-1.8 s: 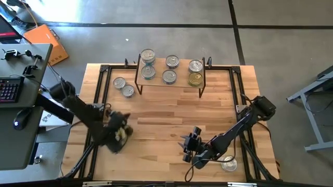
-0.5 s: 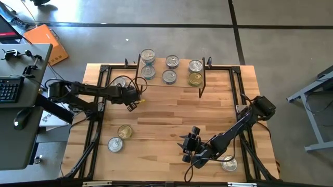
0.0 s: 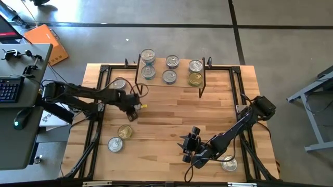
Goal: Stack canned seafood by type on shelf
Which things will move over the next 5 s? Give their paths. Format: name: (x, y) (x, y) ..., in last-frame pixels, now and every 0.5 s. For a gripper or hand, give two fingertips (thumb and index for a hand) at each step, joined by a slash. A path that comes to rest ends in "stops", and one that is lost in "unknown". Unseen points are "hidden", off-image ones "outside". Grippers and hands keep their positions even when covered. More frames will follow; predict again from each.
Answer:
silver can with dark label: hidden (141, 122) (141, 122) (144, 123) (148, 128) (153, 136) (154, 140) (150, 140) (148, 140) (149, 141) (152, 140)
robot's left gripper: (131, 110)/(132, 112) (144, 130)/(143, 132) (143, 127)/(143, 133) (144, 126)/(144, 128) (154, 137)/(154, 137) (156, 138)/(156, 138) (152, 144)/(152, 144) (153, 147)/(153, 147) (148, 151)/(147, 157) (147, 145)/(145, 151) (149, 147)/(149, 147)
robot's right gripper: (178, 143)/(180, 137) (178, 143)/(180, 137) (177, 143)/(179, 137) (177, 145)/(179, 139) (179, 153)/(179, 146) (172, 144)/(171, 136) (163, 149)/(161, 140) (162, 135)/(164, 127) (165, 142)/(167, 134) (165, 142)/(166, 134) (165, 148)/(165, 140)

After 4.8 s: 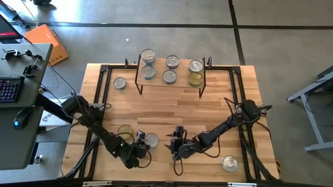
silver can with dark label: (151, 140) (154, 140) (158, 140) (160, 141) (161, 139) (163, 133) (165, 128) (168, 100) (172, 66) (173, 59) (172, 60)
robot's left gripper: (148, 145)/(148, 147) (153, 147)/(153, 147) (157, 145)/(157, 145) (159, 145)/(158, 147) (161, 137)/(159, 145) (160, 138)/(159, 144) (164, 134)/(164, 138) (174, 79)/(174, 83) (172, 56)/(172, 60) stops
robot's right gripper: (165, 145)/(166, 136) (163, 151)/(162, 142) (162, 146)/(159, 139) (161, 146)/(161, 142) (160, 143)/(160, 138) (160, 143)/(160, 139) (177, 143)/(177, 137) (183, 145)/(185, 140) stops

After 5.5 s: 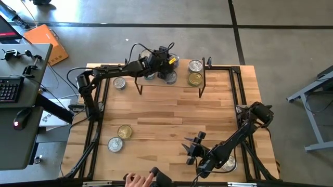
human hand: (153, 184)/(152, 173) (151, 184)/(150, 172) (149, 183)/(148, 169) (148, 183)/(147, 169) (146, 184)/(145, 170) (146, 185)/(145, 173) outside outside outside outside outside
robot's left gripper: (171, 56)/(170, 63) (170, 56)/(169, 63) (168, 54)/(168, 62) (167, 54)/(167, 62) (165, 54)/(165, 62) (165, 55)/(164, 62) (170, 51)/(171, 53) (170, 60)/(170, 60) (169, 59)/(169, 59) (145, 118)/(145, 118) (113, 146)/(113, 146)

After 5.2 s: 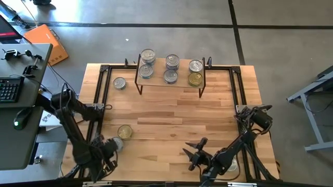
silver pull-tab can: (116, 145) hidden hidden (140, 147) (143, 146) (144, 143) (147, 141) (153, 141) (162, 137) (170, 101) (171, 78)
robot's left gripper: (114, 151)/(114, 151) (129, 157)/(129, 157) (115, 145)/(115, 145) (149, 147)/(149, 147) (143, 154)/(140, 160) (144, 152)/(143, 158) (144, 144)/(144, 148) (151, 145)/(151, 145) (161, 148)/(161, 148) (171, 104)/(171, 104) (171, 79)/(171, 79)
robot's right gripper: (183, 148)/(185, 143) (180, 145)/(183, 140) (180, 145)/(183, 140) (180, 144)/(182, 139) (178, 143)/(181, 138) (176, 139)/(178, 134) (175, 138)/(177, 133) (179, 145)/(181, 140) (182, 150)/(184, 144) stops

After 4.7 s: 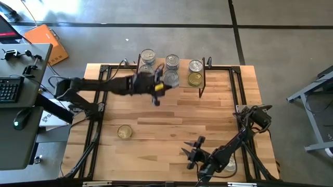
shiny silver can: (229, 163) (229, 163) (229, 163) (229, 163) hidden (232, 159) hidden hidden (211, 152) (200, 147) (201, 146)
robot's left gripper: (172, 87)/(172, 87) (171, 79)/(171, 79) (170, 75)/(170, 79) (161, 105)/(161, 108) (155, 137)/(155, 137) (156, 134)/(156, 134) (157, 133)/(157, 133) (157, 136)/(157, 136) (158, 135)/(158, 135) (160, 138)/(160, 138) (164, 144)/(164, 144)
robot's right gripper: (182, 148)/(184, 143) (181, 146)/(183, 141) (181, 147)/(183, 142) (193, 161)/(194, 156) (226, 169)/(227, 168) (232, 165)/(232, 165) (220, 154)/(220, 154) (204, 153)/(204, 153) (216, 160)/(215, 155) (186, 148)/(186, 146) (207, 154)/(206, 149)

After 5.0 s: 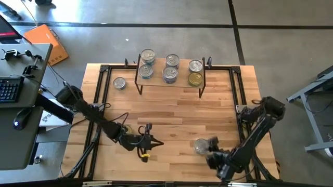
shiny silver can: (201, 146) (199, 146) (195, 145) (191, 143) (186, 142) (185, 141) (184, 140) (183, 140) (182, 140) (181, 134) (188, 101)
robot's left gripper: (164, 144)/(164, 144) (175, 151)/(175, 151) (180, 158)/(179, 160) (177, 146)/(174, 151) (178, 139)/(176, 144) (176, 143)/(175, 148) (166, 145)/(165, 149) (152, 139)/(152, 144) (150, 139)/(150, 144) stops
robot's right gripper: (207, 154)/(206, 149) (202, 155)/(201, 152) (191, 153)/(191, 153) (181, 145)/(181, 145) (179, 145)/(179, 145) (186, 154)/(185, 149) (187, 150)/(186, 146) (182, 147)/(182, 147) (180, 146)/(180, 146) (179, 143)/(179, 143) (187, 104)/(187, 104)

